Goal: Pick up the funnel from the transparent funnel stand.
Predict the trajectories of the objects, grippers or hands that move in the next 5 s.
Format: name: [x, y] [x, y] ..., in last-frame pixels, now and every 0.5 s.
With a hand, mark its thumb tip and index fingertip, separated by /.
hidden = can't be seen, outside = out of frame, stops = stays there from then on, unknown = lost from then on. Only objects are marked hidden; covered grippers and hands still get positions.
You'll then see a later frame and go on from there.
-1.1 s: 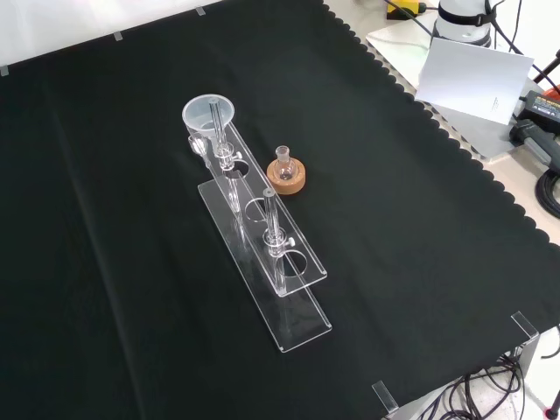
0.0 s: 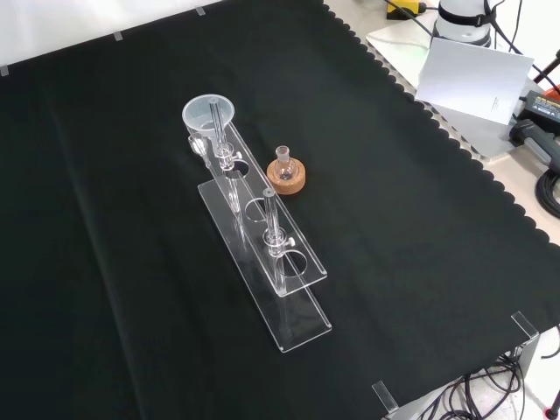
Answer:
five-fingered robot hand: outside outside outside [230, 33]/[171, 25] [235, 64]/[172, 60] [240, 79]/[171, 76] [246, 94]/[167, 98] [251, 105]/[170, 117] [251, 109]/[170, 125] [249, 114]/[170, 133] [246, 118]/[169, 136]

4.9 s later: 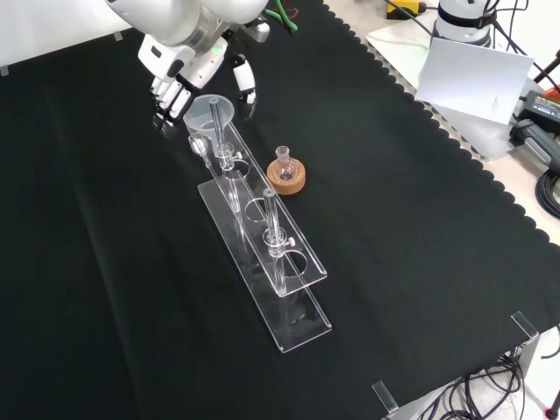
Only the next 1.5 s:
translucent plastic funnel: [209, 122] [209, 122] [209, 110] [212, 83]
five-fingered robot hand: [247, 117]/[169, 136] [244, 120]/[170, 137] [237, 114]/[175, 115] [243, 87]/[177, 90]

